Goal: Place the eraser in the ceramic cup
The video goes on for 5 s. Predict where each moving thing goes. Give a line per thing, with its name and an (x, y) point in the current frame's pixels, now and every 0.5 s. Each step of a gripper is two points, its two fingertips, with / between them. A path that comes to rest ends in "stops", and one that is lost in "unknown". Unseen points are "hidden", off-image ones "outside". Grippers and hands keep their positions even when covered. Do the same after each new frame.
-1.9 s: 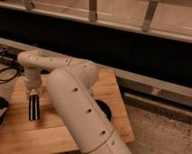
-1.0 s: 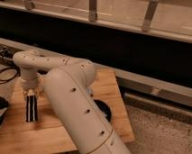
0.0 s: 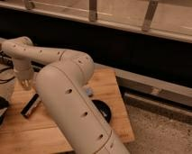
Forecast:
black whiteboard eraser: (31, 106) (31, 106) (31, 106) (31, 106) (31, 106) (31, 106) (32, 106) (30, 104) (28, 100) (25, 87) (24, 78)
robot's right gripper: (25, 91)/(31, 90) (28, 94)/(41, 92) (24, 93)/(46, 90) (24, 94)/(46, 93) (23, 97)/(45, 96) (23, 100)/(44, 100) (28, 102)/(37, 102) (32, 101)/(34, 101) (27, 95)/(29, 95) (25, 80)/(27, 80) (23, 73)/(26, 73)

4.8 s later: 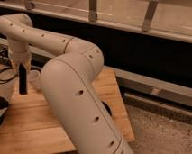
black whiteboard eraser: (23, 79) (24, 76) (26, 73) (27, 70) (28, 68) (30, 65) (31, 62) (31, 61) (30, 63) (28, 64) (29, 66)
robot's right gripper: (23, 74)/(25, 74) (27, 77)/(29, 77) (30, 71)/(32, 71) (36, 55)/(38, 56) (38, 57)/(40, 57) (35, 55)/(37, 55) (35, 52)/(37, 52) (31, 52)/(33, 52) (30, 54)/(32, 55) (28, 55)/(30, 55) (29, 57)/(31, 57)

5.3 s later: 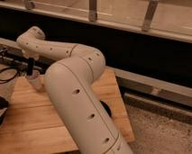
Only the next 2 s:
black whiteboard eraser: (30, 67) (33, 69) (34, 70) (34, 76) (34, 77)
robot's right gripper: (31, 58)/(33, 58) (31, 60)/(38, 61) (26, 60)/(44, 63) (25, 61)/(45, 64) (24, 61)/(45, 65)

